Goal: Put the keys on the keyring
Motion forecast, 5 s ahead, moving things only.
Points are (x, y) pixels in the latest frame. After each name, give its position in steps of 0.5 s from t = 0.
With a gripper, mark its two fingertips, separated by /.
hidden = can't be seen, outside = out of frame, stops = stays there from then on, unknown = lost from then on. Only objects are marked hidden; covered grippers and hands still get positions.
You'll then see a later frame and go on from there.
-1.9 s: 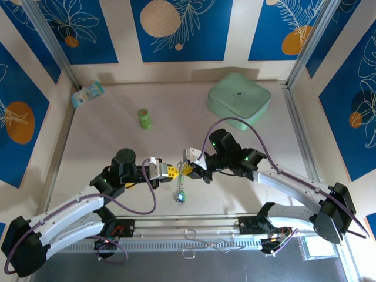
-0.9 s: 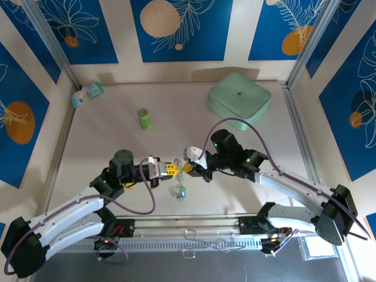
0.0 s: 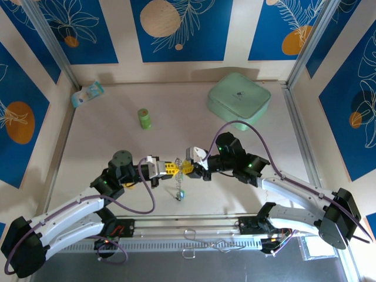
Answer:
large metal keyring with small rings: (179, 177) (180, 176) (182, 177) (183, 177) stops
robot's left gripper: (179, 169)/(179, 169) (177, 164)/(177, 169) (178, 169)/(178, 169) (182, 169)/(182, 169) (183, 168)/(183, 168) (183, 168)/(183, 168) (183, 169)/(183, 169) (183, 170)/(183, 170) (183, 168)/(184, 173) (183, 161)/(183, 173) (182, 170)/(182, 172)
robot's right gripper: (182, 171)/(182, 167) (182, 168)/(182, 167) (181, 169)/(181, 168) (190, 172)/(190, 165) (190, 168)/(190, 164) (189, 170)/(189, 168) (188, 169)/(188, 169) (188, 171)/(188, 166) (186, 171)/(186, 171) (188, 169)/(188, 169) (185, 172)/(185, 171)

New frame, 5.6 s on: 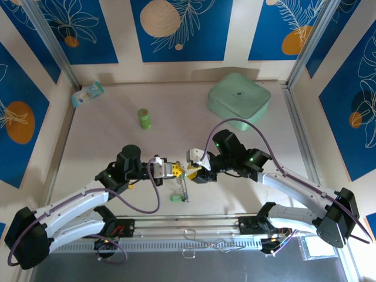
robot's right gripper: (189, 177)/(189, 169) (185, 172)/(185, 169) (186, 170)/(186, 170) (184, 173)/(184, 172) (185, 176)/(185, 169) (190, 172)/(190, 166) (187, 171)/(188, 169) (187, 172)/(187, 167) (186, 170)/(186, 169) (185, 169)/(185, 168) (185, 172)/(185, 171)

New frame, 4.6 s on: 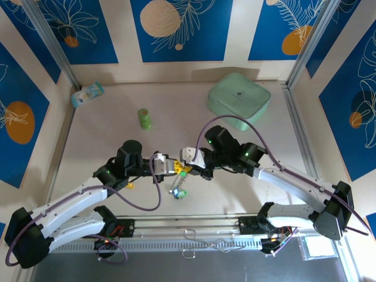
large metal keyring with small rings: (179, 177) (181, 177) (182, 177) (182, 176) (182, 175) (181, 174) (182, 174) (183, 173) (184, 172) stops
key with green tag: (183, 173) (183, 174) (183, 174) (182, 173) (182, 173) (182, 172) (183, 170) (185, 168) (186, 167) (188, 167) (190, 166)
robot's left gripper: (182, 167)/(182, 168) (182, 171)/(182, 171) (181, 169)/(181, 169) (181, 166)/(181, 166) (182, 165)/(182, 166) (181, 164)/(181, 164) (180, 163)/(180, 164) (180, 163)/(180, 163) (181, 163)/(181, 163) stops
robot's right gripper: (186, 169)/(186, 169) (185, 172)/(185, 172) (186, 171)/(186, 167) (190, 177)/(191, 171) (183, 176)/(184, 166) (183, 174)/(184, 167) (184, 170)/(184, 170) (187, 166)/(187, 165) (188, 165)/(188, 165) (188, 161)/(188, 161) (190, 158)/(190, 157)

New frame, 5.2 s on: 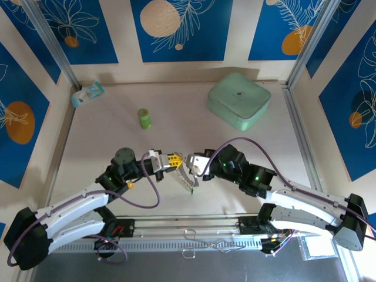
large metal keyring with small rings: (186, 171) (187, 171) (188, 170) (180, 167) (156, 162) (158, 168) (171, 176) (174, 179) stops
key with green tag: (190, 166) (191, 165) (192, 164) (186, 162) (165, 157) (174, 168) (195, 180) (198, 183) stops
robot's left gripper: (182, 160)/(182, 160) (182, 160)/(182, 160) (181, 155)/(183, 164) (153, 130)/(165, 142) (118, 122)/(136, 127) (112, 123)/(131, 126) (118, 123)/(136, 127) (119, 123)/(137, 127) (131, 131)/(147, 136) (148, 155)/(161, 156) (155, 162)/(167, 162)
robot's right gripper: (191, 157)/(192, 156) (191, 156)/(191, 156) (194, 152)/(194, 152) (187, 149)/(187, 149) (150, 138)/(150, 138) (176, 162)/(176, 162) (198, 174)/(197, 174) (200, 187)/(198, 179) (197, 169)/(201, 166) (199, 169)/(204, 169) (194, 175)/(200, 175)

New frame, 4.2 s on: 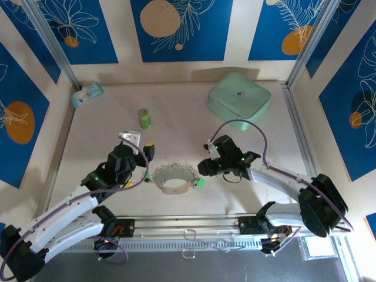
key with green tag: (199, 183) (199, 183) (199, 183) (198, 189) (195, 193) stops
robot's left gripper: (135, 141)/(150, 143) (153, 161)/(165, 161) stops
robot's right gripper: (200, 169)/(205, 167) (198, 170)/(203, 170) (193, 179)/(199, 178) (191, 184)/(197, 181) (193, 195)/(201, 192) (197, 180)/(203, 178) (191, 180)/(198, 178) (191, 180)/(196, 178) (194, 180)/(198, 178) (193, 179)/(196, 177) (194, 181)/(195, 180)

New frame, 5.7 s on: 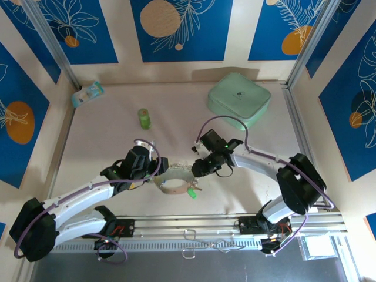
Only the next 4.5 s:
large metal keyring with small rings: (175, 179) (175, 179) (175, 179) (173, 179) (173, 179) (172, 178) (174, 174) (180, 167) (176, 171) (183, 176)
key with green tag: (193, 192) (193, 192) (193, 192) (193, 192) (193, 192) (192, 190) (186, 179) (179, 165) (183, 166) (184, 172)
robot's left gripper: (154, 160)/(165, 161) (154, 160)/(166, 160) (154, 160)/(165, 160) (154, 160)/(166, 161) (154, 160)/(166, 161) (153, 160)/(165, 160) (151, 146)/(163, 151) (165, 142)/(170, 148) (176, 157)/(178, 162) (179, 163)/(180, 168)
robot's right gripper: (195, 174)/(199, 172) (196, 178)/(200, 176) (195, 179)/(198, 178) (193, 178)/(194, 178) (193, 180)/(195, 179) (193, 179)/(193, 179) (187, 164)/(187, 164) (181, 154)/(181, 153) (181, 155)/(181, 154) (181, 162)/(181, 161)

